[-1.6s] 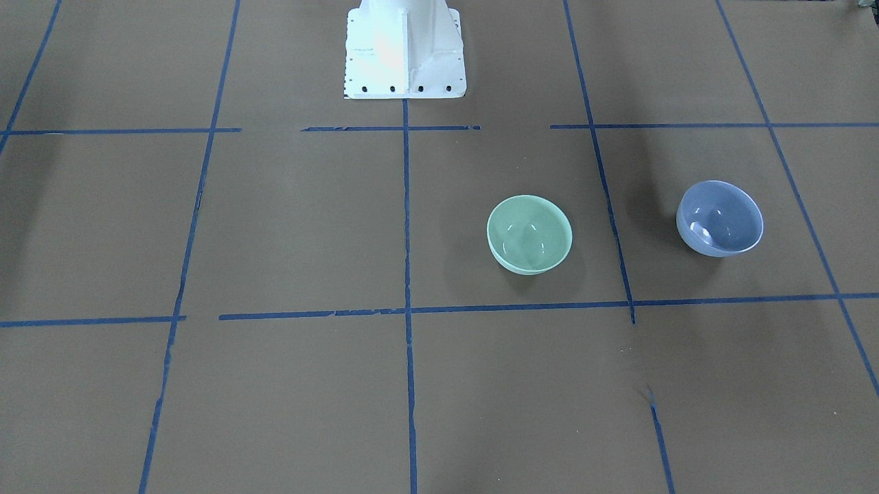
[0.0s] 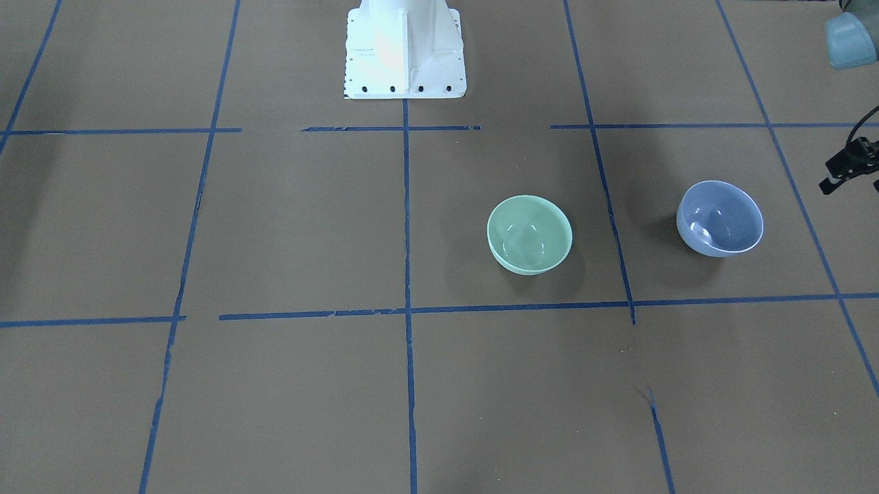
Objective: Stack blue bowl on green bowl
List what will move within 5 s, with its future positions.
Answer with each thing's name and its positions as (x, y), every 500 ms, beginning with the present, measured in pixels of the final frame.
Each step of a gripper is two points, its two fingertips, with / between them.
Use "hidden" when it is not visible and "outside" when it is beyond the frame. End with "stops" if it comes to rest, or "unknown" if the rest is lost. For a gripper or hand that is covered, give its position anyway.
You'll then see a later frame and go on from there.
blue bowl: (720, 220) (720, 220) (720, 220) (733, 207) (761, 181) (789, 154) (708, 170) (619, 190) (538, 207) (538, 210) (536, 222)
robot's left gripper: (871, 191)/(821, 192) (798, 210)/(755, 211) (766, 215)/(729, 215) (743, 217)/(738, 217) (758, 191)/(756, 191) (830, 159)/(828, 159) (750, 152)/(748, 152) (609, 174)/(607, 174) (570, 206)/(568, 206) stops

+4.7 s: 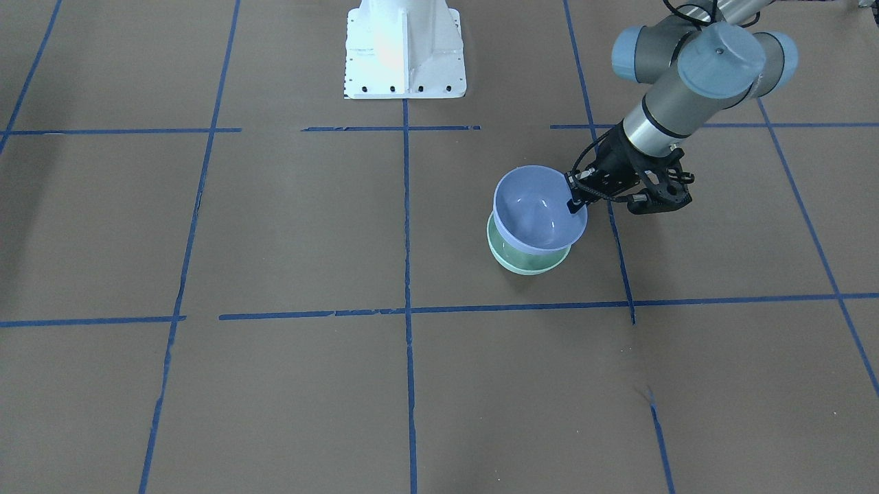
blue bowl: (538, 211) (535, 227) stops
robot's left gripper: (571, 209)/(568, 209) (573, 209)/(566, 210) (587, 203)/(551, 206) (607, 201)/(562, 200) (733, 232)/(675, 221) outside/(824, 215) outside outside outside stops

